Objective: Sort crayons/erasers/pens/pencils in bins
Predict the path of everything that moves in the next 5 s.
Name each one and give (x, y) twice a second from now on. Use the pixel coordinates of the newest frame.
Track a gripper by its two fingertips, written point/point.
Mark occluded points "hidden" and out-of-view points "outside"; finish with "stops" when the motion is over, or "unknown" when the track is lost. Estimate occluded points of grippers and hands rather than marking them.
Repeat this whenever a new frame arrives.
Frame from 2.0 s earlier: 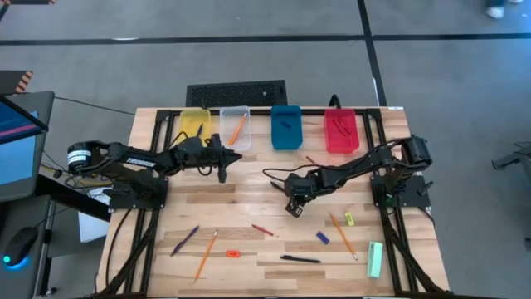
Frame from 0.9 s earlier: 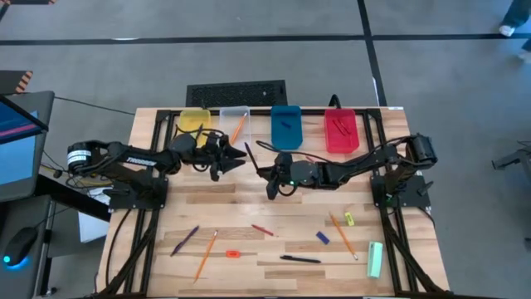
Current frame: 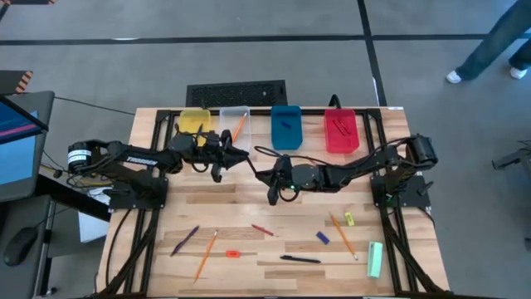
black pen: (251, 163) (251, 164) (251, 163) (250, 164) (250, 164) (248, 159) (228, 147) (203, 125) (192, 130) stops
robot's left gripper: (248, 154)/(248, 156) (249, 154)/(248, 156) (249, 154)/(249, 156) (249, 157)/(249, 159) (249, 157)/(249, 159) (251, 155)/(251, 157) (228, 147)/(229, 149) (200, 133)/(201, 135) (198, 120)/(199, 121) (199, 121)/(200, 123) (197, 126)/(199, 127)
robot's right gripper: (255, 176)/(256, 174) (255, 180)/(258, 173) (256, 183)/(260, 172) (257, 186)/(262, 173) (267, 185)/(271, 171) (269, 193)/(269, 191) (276, 188)/(276, 188) (279, 182)/(279, 182) stops

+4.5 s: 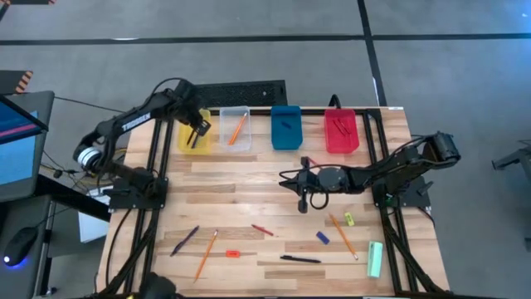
robot's left gripper: (199, 121)/(200, 123) (197, 126)/(199, 127) (195, 123)/(199, 126) (204, 114)/(205, 115) (228, 136)/(228, 136) (236, 154)/(236, 154) (235, 156)/(235, 156) stops
robot's right gripper: (279, 185)/(279, 185) (279, 185)/(279, 185) (279, 185)/(279, 185) (279, 185)/(279, 185) (279, 185)/(279, 185) (279, 185)/(279, 185) (285, 186)/(285, 186) (314, 197)/(314, 197) (322, 222)/(323, 222) (319, 240)/(324, 233) (320, 245)/(328, 235)

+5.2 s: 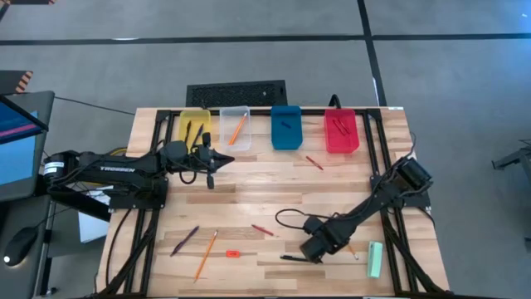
robot's right gripper: (320, 244)/(327, 234) (316, 240)/(320, 235) (317, 239)/(319, 235) (308, 237)/(311, 233) (295, 206)/(297, 202) (275, 157)/(277, 152) (279, 134)/(281, 131) (279, 131)/(281, 129) (279, 130)/(282, 127) (278, 132)/(283, 126) (278, 133)/(278, 132)

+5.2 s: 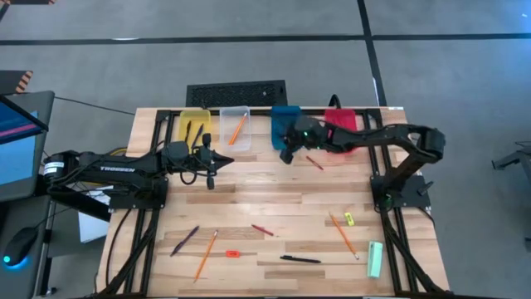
robot's right gripper: (275, 138)/(275, 138) (272, 157)/(272, 157) (275, 180)/(275, 180) (273, 207)/(273, 206) (268, 222)/(268, 221) (267, 235)/(269, 228) (268, 237)/(271, 229) (269, 236)/(271, 228) (274, 229)/(275, 226) (275, 224)/(277, 221) (277, 219)/(278, 216)

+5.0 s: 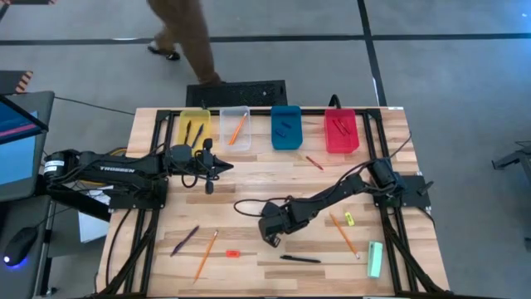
robot's right gripper: (277, 219)/(278, 216) (283, 207)/(285, 204) (282, 201)/(288, 194) (286, 200)/(290, 195) (287, 199)/(289, 197) (286, 197)/(287, 196) (286, 190)/(287, 189) (322, 149)/(323, 148) (337, 131)/(338, 131) stops

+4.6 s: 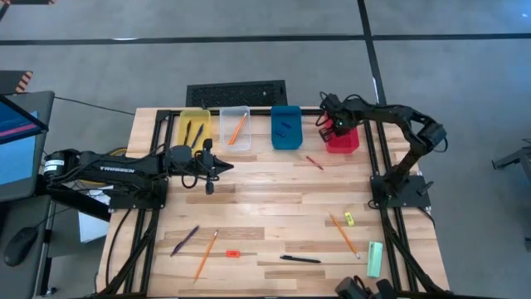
purple pen: (185, 241) (185, 241) (185, 241) (185, 241) (185, 241) (185, 241) (185, 241) (185, 241) (183, 237) (181, 230) hidden
robot's left gripper: (233, 166)/(233, 166) (233, 168)/(233, 168) (231, 170)/(231, 170) (226, 179)/(226, 179) (209, 199)/(209, 199) (189, 210)/(189, 211) (185, 220)/(189, 228) (191, 223)/(196, 232) (190, 224)/(192, 229) (191, 222)/(191, 223) (208, 202)/(208, 203)
robot's right gripper: (337, 133)/(338, 133) (335, 134)/(340, 131) (317, 127)/(318, 127) (294, 150)/(294, 150) (286, 166)/(286, 166) (282, 168)/(282, 168) stops

